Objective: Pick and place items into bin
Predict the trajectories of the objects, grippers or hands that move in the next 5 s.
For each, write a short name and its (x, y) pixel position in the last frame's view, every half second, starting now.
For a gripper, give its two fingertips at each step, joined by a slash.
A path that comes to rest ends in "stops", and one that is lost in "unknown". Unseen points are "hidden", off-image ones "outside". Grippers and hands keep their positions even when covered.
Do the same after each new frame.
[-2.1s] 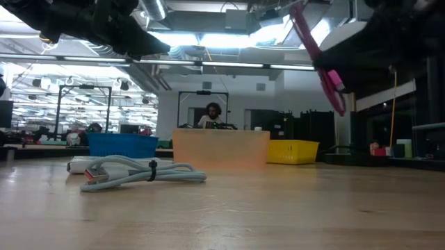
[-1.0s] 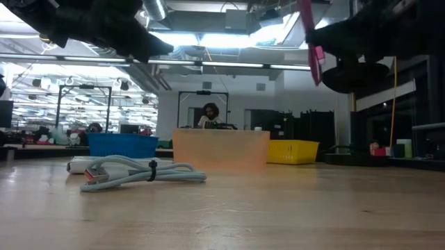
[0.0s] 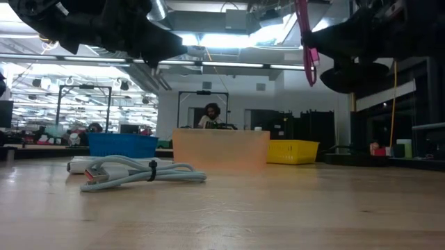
pink coiled cable: (307, 38) (283, 41) (244, 34) (210, 29) (194, 27) (189, 26) (189, 26) (189, 27) (189, 27) (188, 29) (176, 32)
robot's left gripper: (186, 50)/(182, 42) (188, 40)/(181, 28) (188, 33)/(183, 22) (187, 29)/(181, 16) (187, 29)/(182, 16) (188, 26)/(184, 14) (195, 28)/(193, 18) (196, 26)/(194, 18) (193, 25)/(191, 20) (191, 25)/(191, 24) (178, 29)/(178, 29)
robot's right gripper: (302, 39)/(302, 39) (280, 43)/(280, 43) (240, 33)/(240, 33) (204, 31)/(204, 31) (188, 33)/(188, 33) (185, 29)/(185, 29) (187, 34)/(187, 34) stops

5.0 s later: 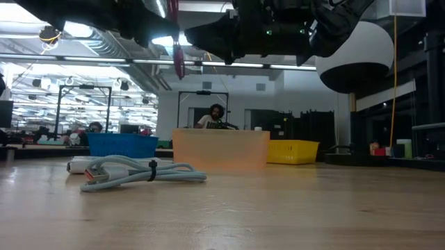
pink coiled cable: (176, 32) (158, 36) (141, 49) (142, 58) (130, 77) (133, 88) (132, 101) (129, 113) (129, 122) (129, 126) hidden
robot's left gripper: (178, 29)/(178, 29) (160, 28)/(160, 28) (144, 44)/(144, 44) (145, 55)/(145, 55) (133, 77)/(134, 76) (144, 83)/(145, 83) (137, 102)/(137, 102) (136, 112)/(137, 112) (135, 121)/(135, 121) (133, 125)/(135, 125) (131, 124)/(134, 125)
robot's right gripper: (186, 33)/(187, 37) (212, 19)/(210, 28) (237, 29)/(237, 30) (238, 46)/(238, 47) (239, 56)/(239, 56) (240, 57)/(240, 57) stops

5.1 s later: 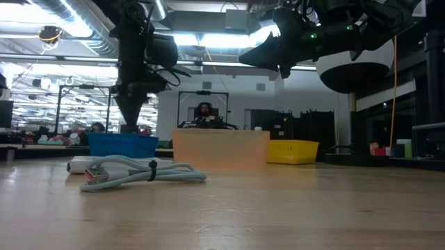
robot's left gripper: (129, 124)/(132, 125) (125, 106)/(126, 106) (124, 59)/(125, 56) (118, 49)/(115, 46) (112, 63)/(112, 63) (99, 65)/(99, 65) (72, 58)/(72, 58) outside outside outside outside
robot's right gripper: (240, 60)/(240, 60) (240, 60)/(240, 60) (239, 60)/(239, 60) (238, 46)/(238, 46) (241, 36)/(241, 36) (243, 50)/(243, 51) (246, 57)/(246, 57) (258, 64)/(258, 64) (263, 67)/(263, 68) stops

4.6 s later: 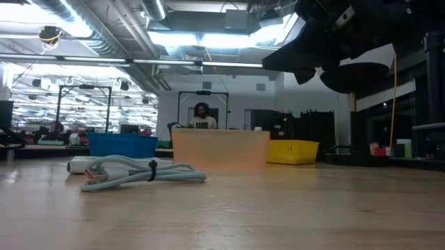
pale pink wall charger: hidden hidden hidden hidden hidden hidden hidden hidden (31, 17) (71, 37) (112, 58)
robot's left gripper: outside outside outside outside outside outside outside outside (39, 27)/(4, 12) (66, 64)/(44, 59) (116, 75)/(100, 70)
robot's right gripper: (263, 65)/(263, 65) (263, 65)/(263, 65) (263, 65)/(263, 65) (262, 64)/(262, 64) (262, 64)/(262, 64) (262, 64)/(262, 64) (262, 64)/(262, 64) (262, 64)/(262, 64) (262, 64)/(262, 64) (258, 66)/(258, 67) (253, 53)/(253, 53)

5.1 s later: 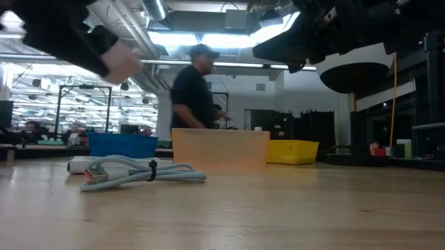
pale pink wall charger: (120, 62) (162, 45) (186, 22) (193, 31) (200, 53) (208, 82) (216, 114) hidden hidden hidden hidden
robot's left gripper: (125, 77)/(111, 73) (168, 60)/(157, 55) (191, 35)/(183, 27) (195, 46)/(192, 40) (202, 64)/(204, 61) (207, 98)/(210, 97) (215, 119)/(215, 121) (212, 140)/(211, 144) (214, 137)/(214, 142) (197, 97)/(196, 98) (163, 76)/(159, 71)
robot's right gripper: (253, 52)/(253, 53) (253, 51)/(253, 51) (252, 49)/(252, 49) (252, 46)/(251, 46) (251, 43)/(251, 43) (248, 47)/(248, 47) (245, 59)/(245, 59) (244, 59)/(244, 59) (244, 59)/(244, 59) (244, 58)/(244, 58) (243, 50)/(243, 50)

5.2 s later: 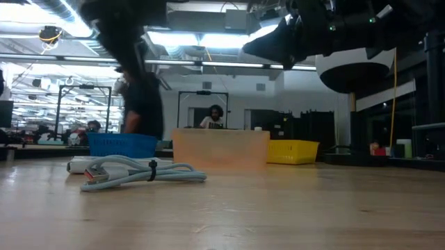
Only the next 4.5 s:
white power bank: (120, 165) (120, 165) (120, 165) (120, 165) (120, 165) (120, 165) (120, 165) (121, 165) (131, 165) (135, 155)
robot's left gripper: (145, 87)/(140, 83) (103, 114)/(94, 113) (88, 135)/(79, 137) (94, 134)/(89, 135) (85, 136)/(85, 136) (86, 135)/(86, 135) (85, 137)/(85, 137) (79, 158)/(79, 158) (80, 159)/(80, 159) (81, 169)/(81, 169)
robot's right gripper: (243, 48)/(243, 49) (243, 31)/(243, 31) (240, 50)/(240, 50) (235, 56)/(235, 56) (235, 56)/(235, 56) (235, 56)/(235, 56) (235, 56)/(235, 57) (235, 55)/(235, 55) (231, 47)/(231, 47) (226, 70)/(226, 71)

